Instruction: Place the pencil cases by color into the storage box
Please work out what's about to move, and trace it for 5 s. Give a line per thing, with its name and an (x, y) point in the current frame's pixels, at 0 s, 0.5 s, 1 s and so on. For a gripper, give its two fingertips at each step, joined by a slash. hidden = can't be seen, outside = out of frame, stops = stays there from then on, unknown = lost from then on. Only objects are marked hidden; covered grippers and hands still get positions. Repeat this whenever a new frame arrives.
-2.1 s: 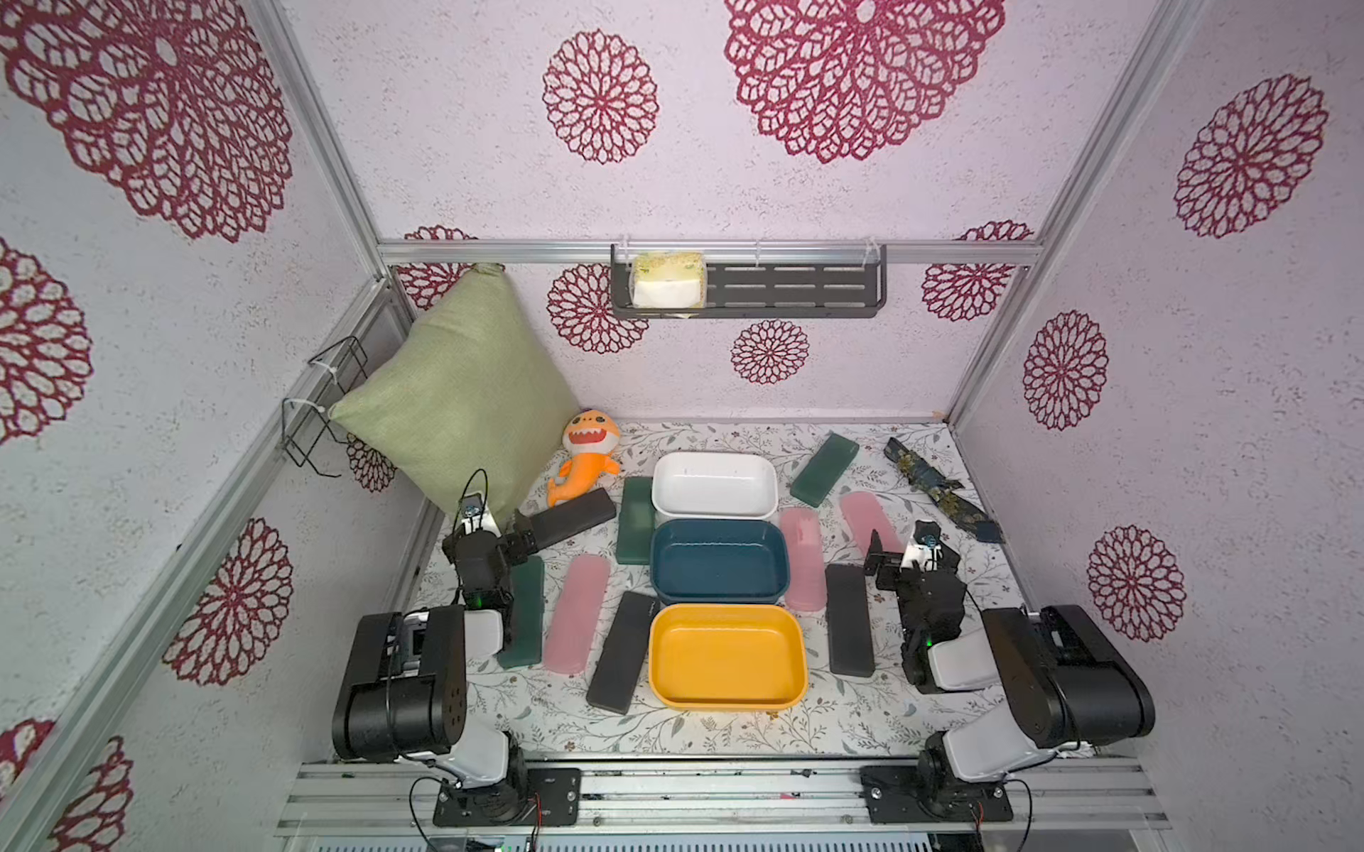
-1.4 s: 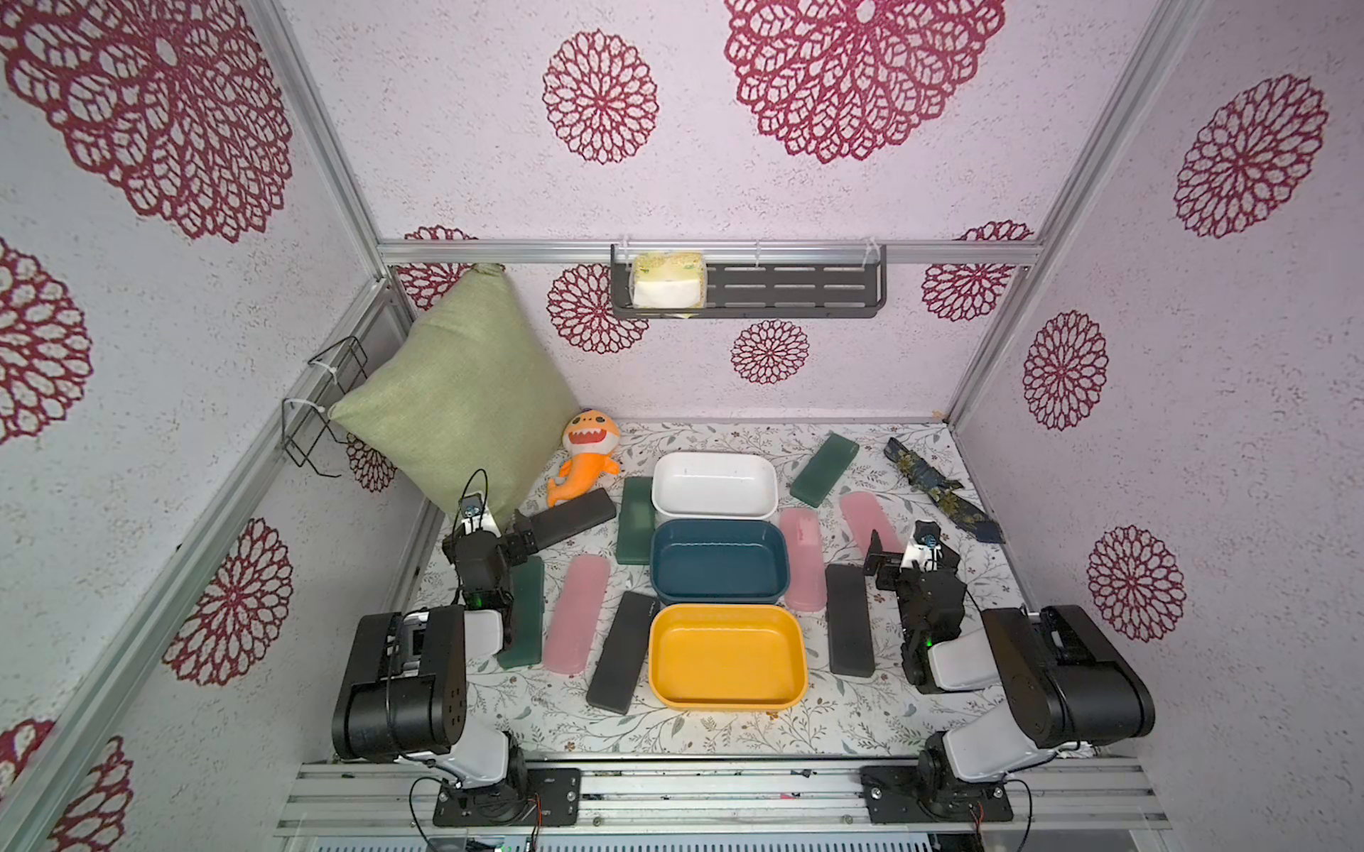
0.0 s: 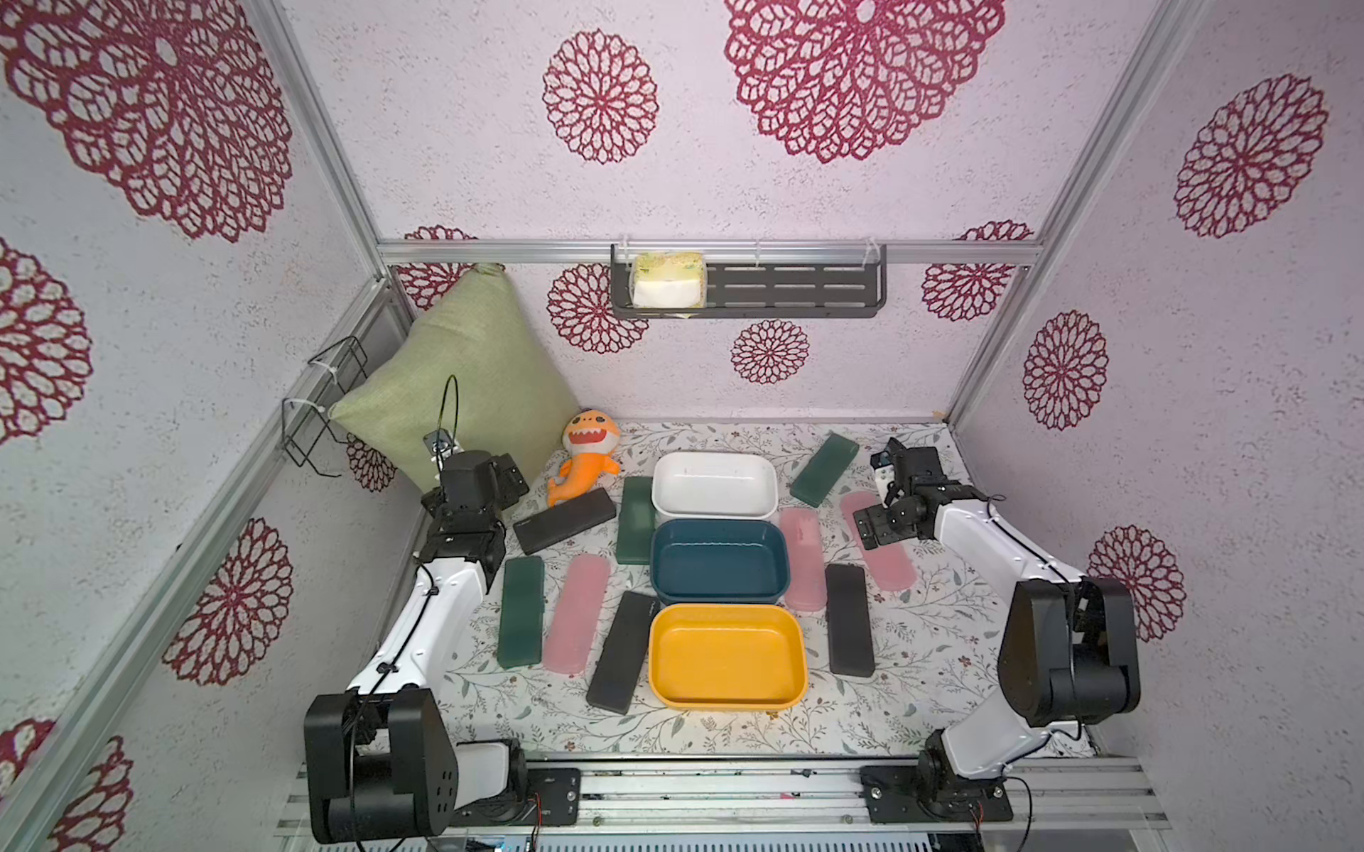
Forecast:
pink pencil case: (876, 541) (876, 541) (876, 541) (876, 541) (876, 541) (876, 541) (876, 541) (866, 536) (815, 512) (765, 499) (726, 534)
left gripper: (435, 507)/(516, 481) (452, 505)/(528, 481) (470, 503)/(541, 481) (477, 505)/(547, 482) (485, 505)/(549, 480) (486, 503)/(546, 475) (487, 504)/(547, 477) (491, 512)/(554, 487) (493, 518)/(555, 492) stops
right gripper: (861, 532)/(927, 515) (863, 550)/(932, 532) (865, 567)/(937, 548) (866, 569)/(938, 551) (867, 567)/(940, 550) (866, 564)/(933, 547) (868, 560)/(925, 545) (863, 558)/(917, 541) (827, 546)/(868, 521) (792, 541)/(819, 507) (763, 561)/(774, 522)

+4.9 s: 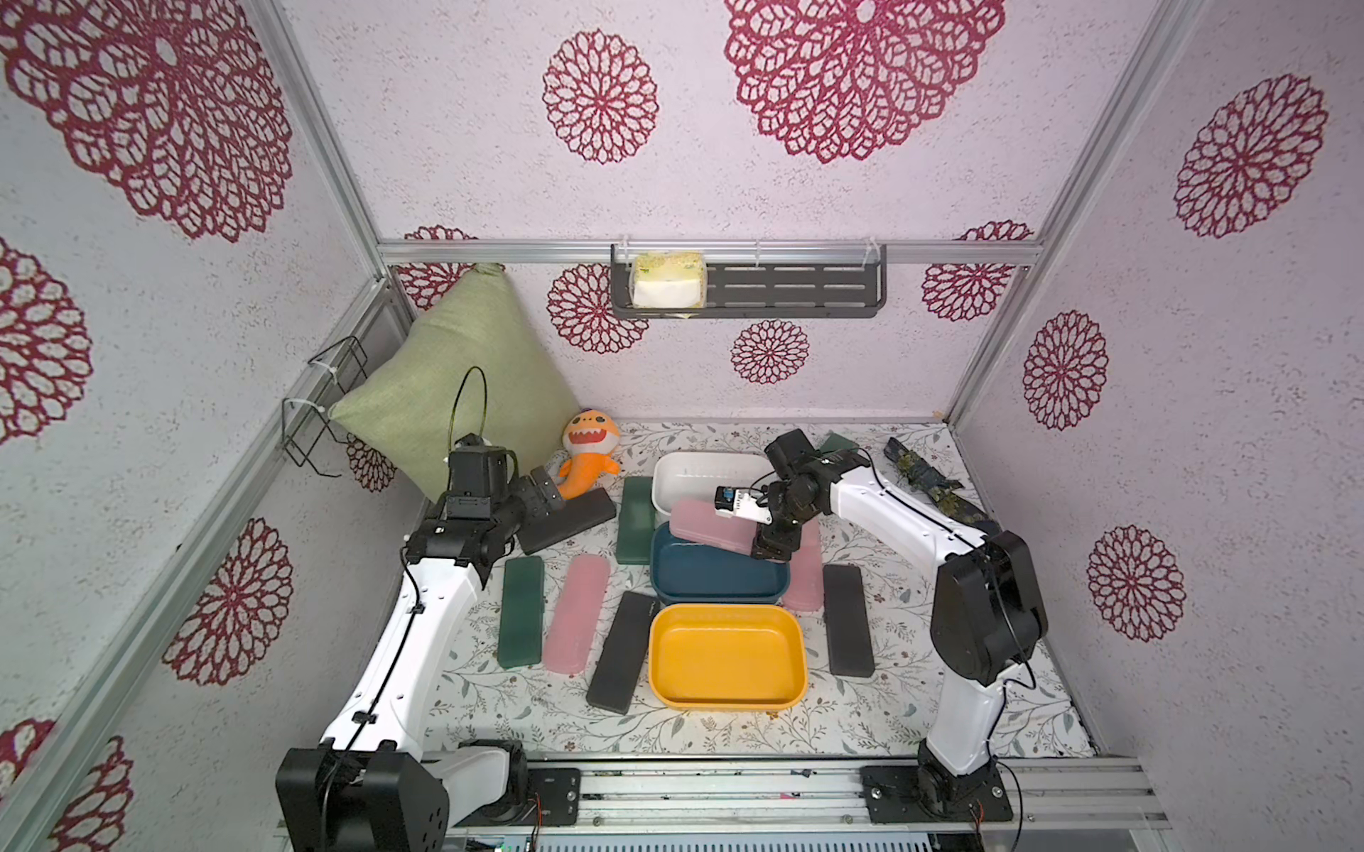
pink pencil case: (729, 528) (716, 556) stops
left gripper: (497, 526)/(558, 501) (497, 526)/(558, 501) (497, 526)/(558, 501) (498, 531)/(560, 506) (501, 539)/(563, 516) (518, 557)/(581, 540) (554, 593)/(621, 585) (575, 629)/(645, 627) (578, 647)/(648, 645) (581, 651)/(650, 651) (585, 653)/(647, 656)
right gripper: (765, 558)/(778, 518) (757, 575)/(761, 539) (754, 583)/(758, 543) (752, 584)/(757, 542) (752, 581)/(757, 538) (752, 573)/(759, 529) (752, 558)/(765, 515) stops

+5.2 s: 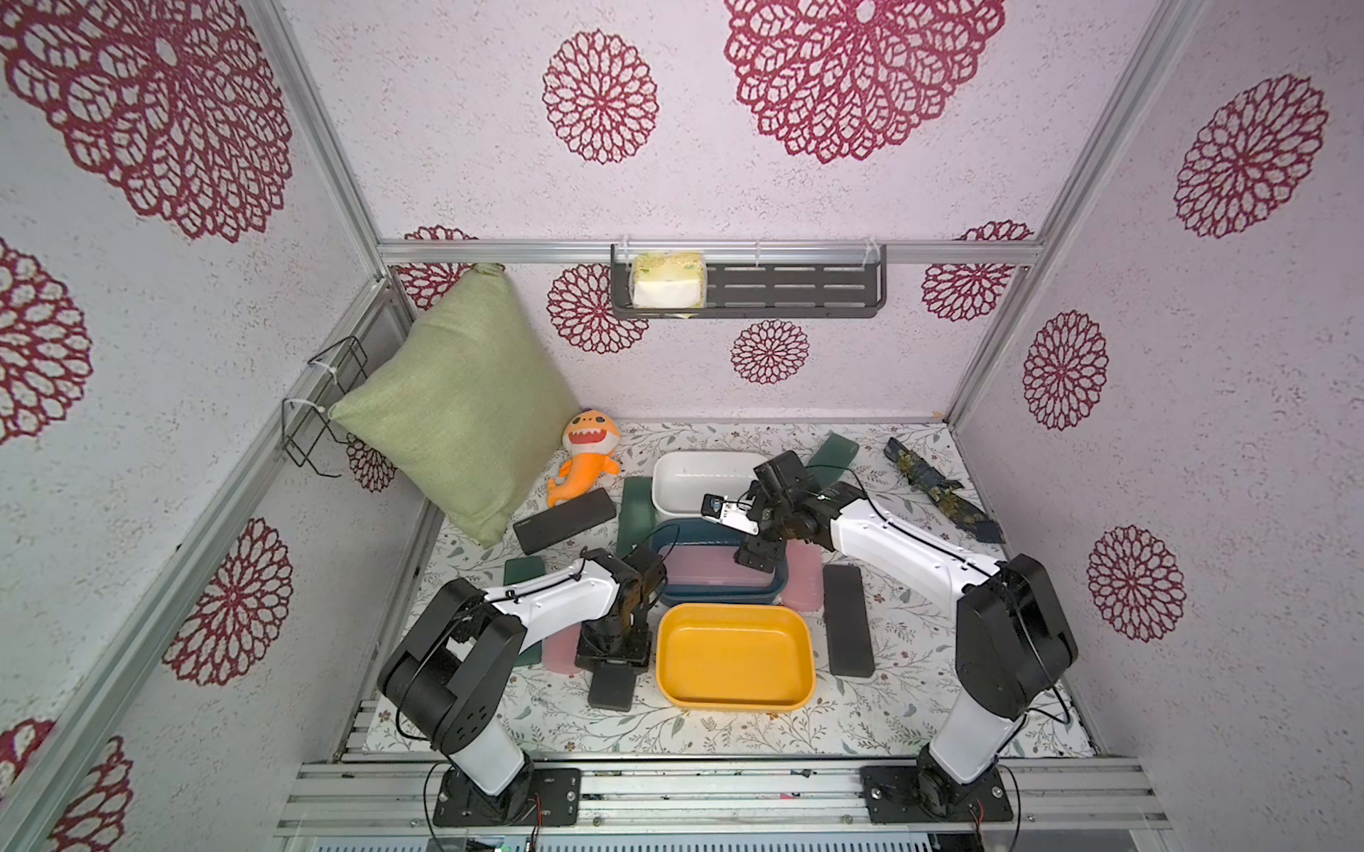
black pencil case: (618, 650) (616, 628) (614, 605) (652, 574) (710, 588) (737, 646) (730, 664) (723, 672) stops
left gripper: (586, 654)/(646, 658) (584, 636)/(644, 640) (582, 617)/(642, 620) (615, 581)/(669, 602) (673, 581)/(710, 621) (714, 625)/(724, 673) (714, 642)/(718, 689) (712, 650)/(715, 695) (717, 654)/(719, 701) (719, 653)/(720, 704) (708, 648)/(703, 709)
right gripper: (752, 567)/(769, 524) (754, 559)/(777, 517) (756, 551)/(785, 510) (792, 525)/(836, 490) (828, 516)/(885, 491) (851, 505)/(915, 488) stops

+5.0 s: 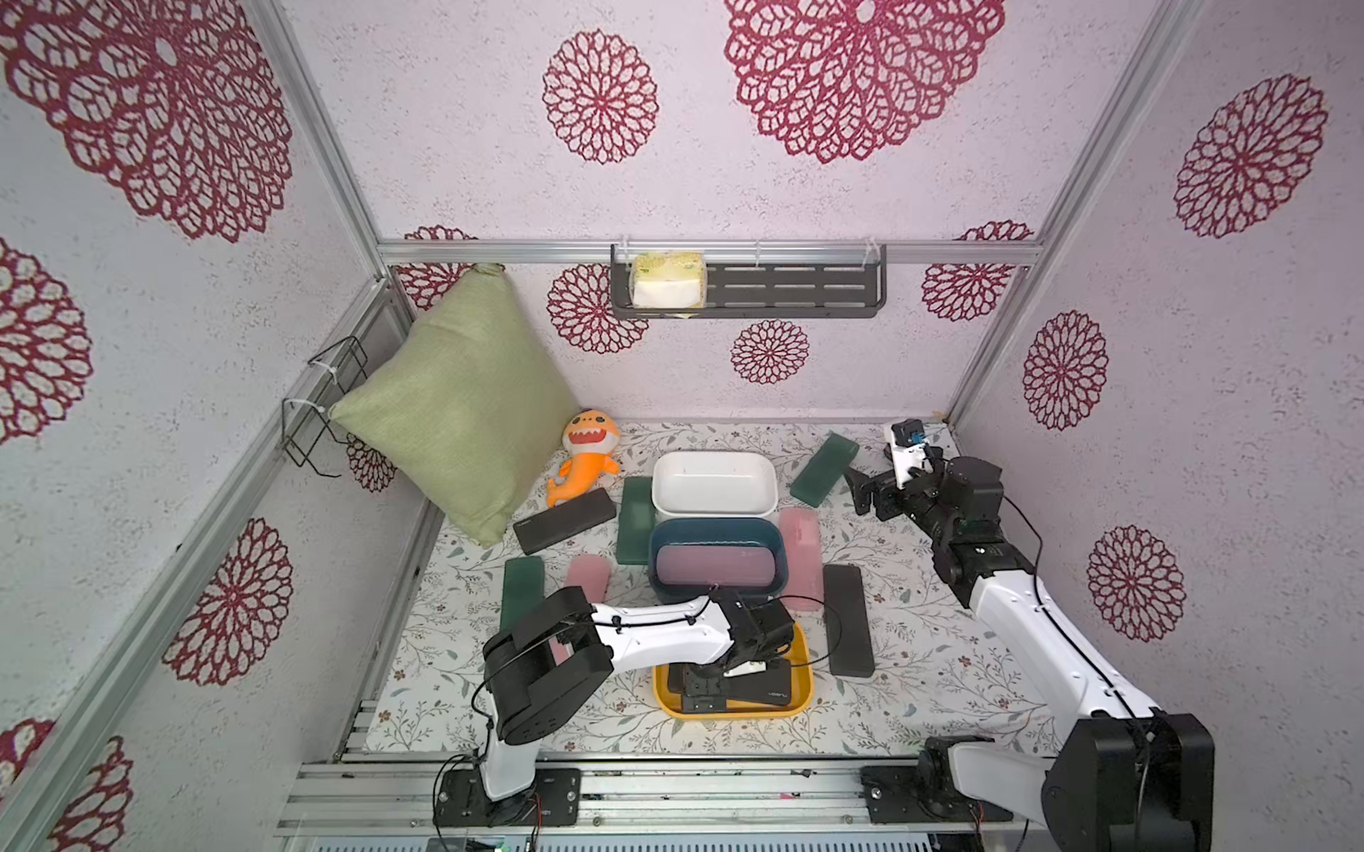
black pencil case: (848, 620) (848, 620) (848, 620) (848, 620) (848, 620) (848, 620) (847, 620) (843, 598) (838, 570) (793, 570) (743, 587)
left gripper: (708, 648)/(703, 709) (709, 632)/(707, 688) (710, 618)/(714, 667) (613, 577)/(655, 601) (497, 541)/(578, 535) (520, 541)/(600, 533) (524, 543)/(601, 534) (527, 546)/(604, 540) stops
right gripper: (857, 501)/(923, 486) (857, 504)/(923, 490) (857, 507)/(923, 494) (842, 545)/(910, 538) (821, 590)/(891, 588) (823, 617)/(893, 615) (821, 627)/(881, 625) (820, 615)/(876, 611) (819, 598)/(872, 592) (799, 606)/(838, 581) (778, 627)/(799, 584)

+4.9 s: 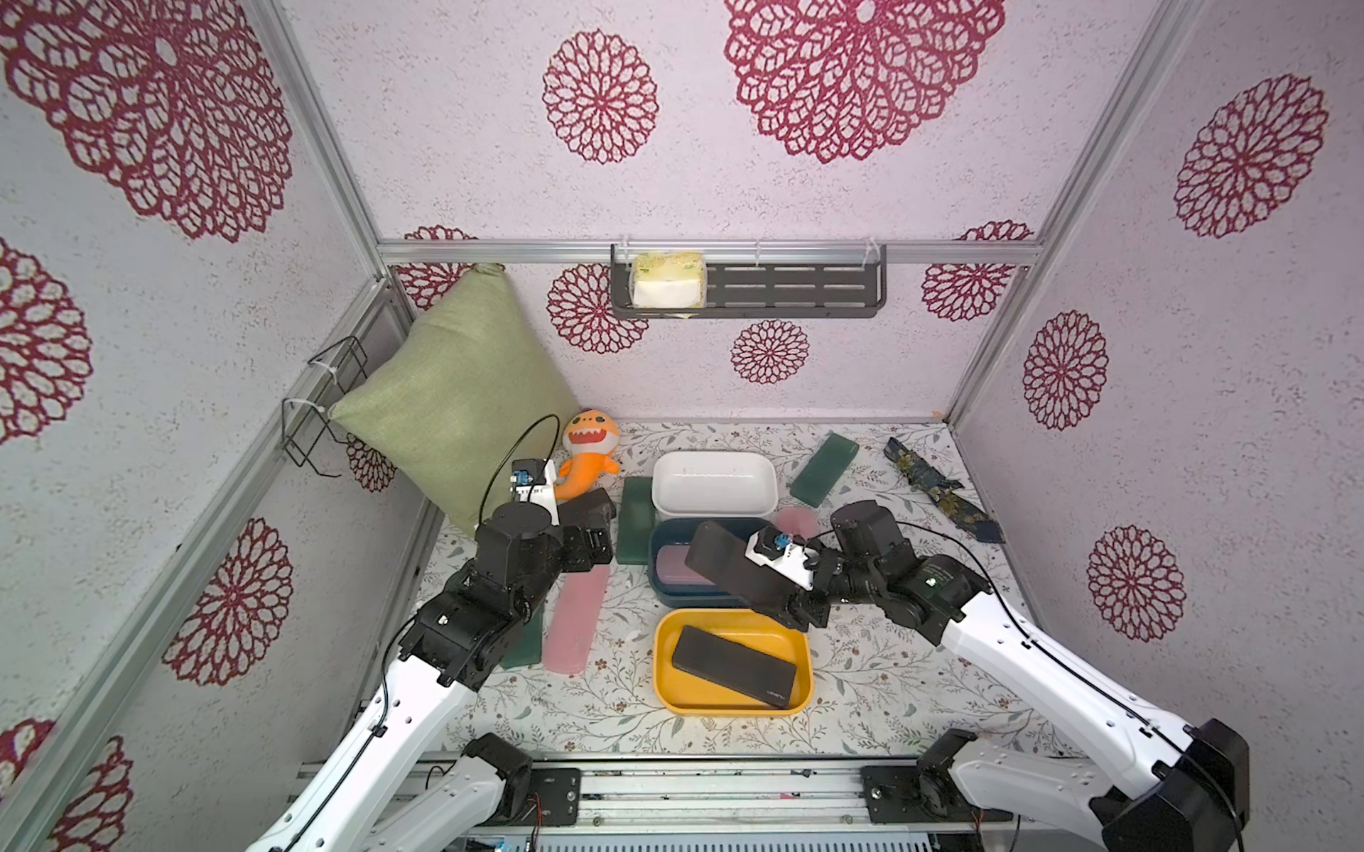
black pencil case: (748, 575) (725, 633) (729, 667) stops
left gripper: (526, 552)/(607, 547) (526, 552)/(607, 547) (526, 552)/(607, 547) (529, 552)/(609, 547) (531, 552)/(610, 547) (533, 550)/(612, 546) (535, 546)/(610, 540) (537, 558)/(609, 552) (547, 574)/(618, 570) stops
right gripper: (780, 618)/(804, 575) (767, 665)/(782, 620) (763, 694)/(776, 652) (762, 697)/(773, 654) (762, 701)/(773, 655) (765, 704)/(777, 651) (771, 693)/(785, 640) (770, 666)/(789, 613) (768, 656)/(793, 605) stops

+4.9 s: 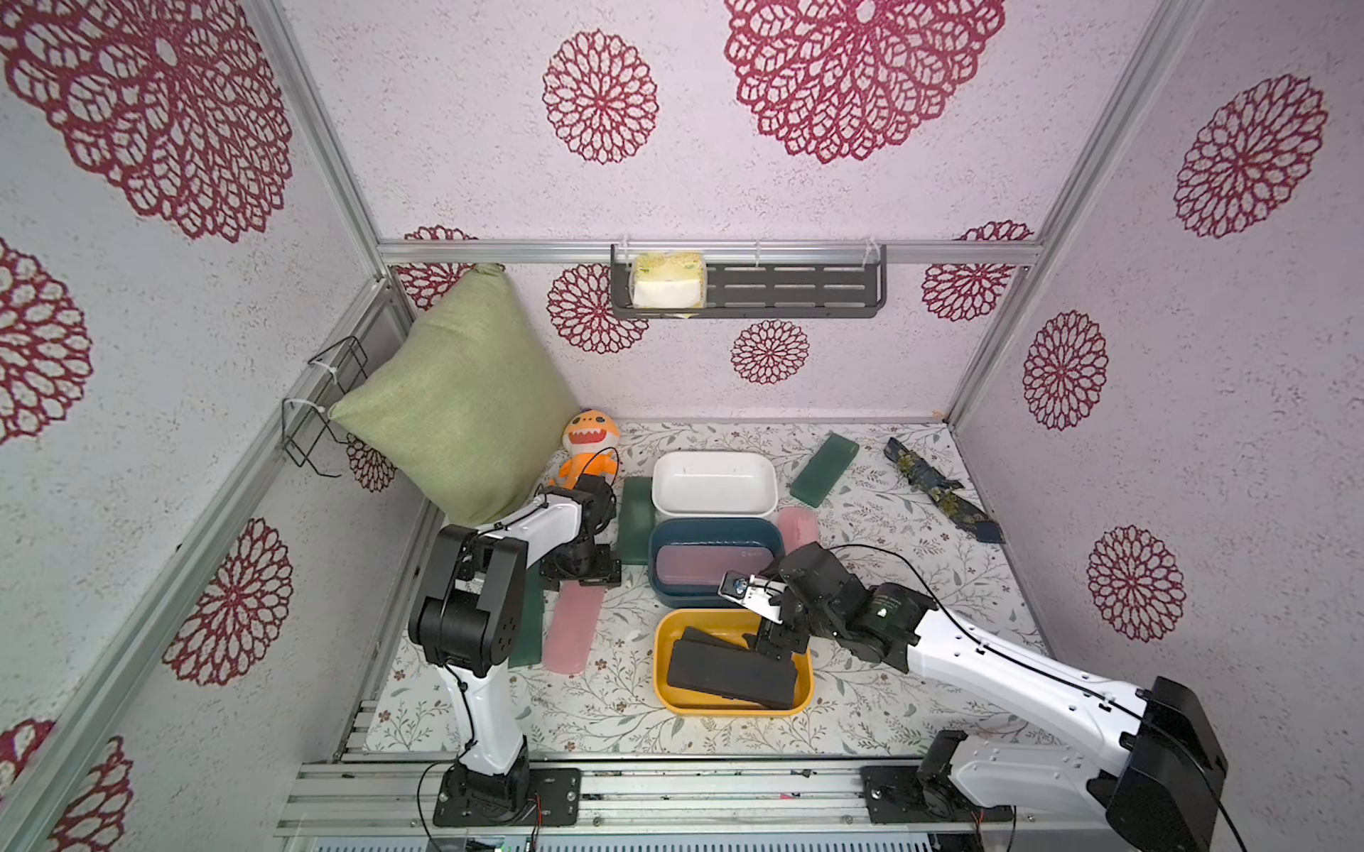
pink pencil case: (575, 613) (575, 613) (586, 611) (582, 607) (588, 569) (636, 546) (684, 524) (695, 542) (706, 561) stops
left gripper: (548, 575)/(618, 573) (548, 577)/(620, 575) (556, 579)/(618, 577) (554, 573)/(614, 573) (571, 530)/(627, 541) (629, 513)/(670, 538) (686, 496)/(714, 535) (703, 515)/(726, 555) (719, 533)/(737, 575) (726, 542)/(743, 584) (728, 543)/(745, 586)
right gripper: (769, 654)/(795, 605) (769, 654)/(795, 605) (769, 654)/(795, 605) (769, 652)/(797, 603) (774, 645)/(804, 599) (791, 634)/(829, 592) (808, 622)/(855, 586) (811, 622)/(859, 587) stops

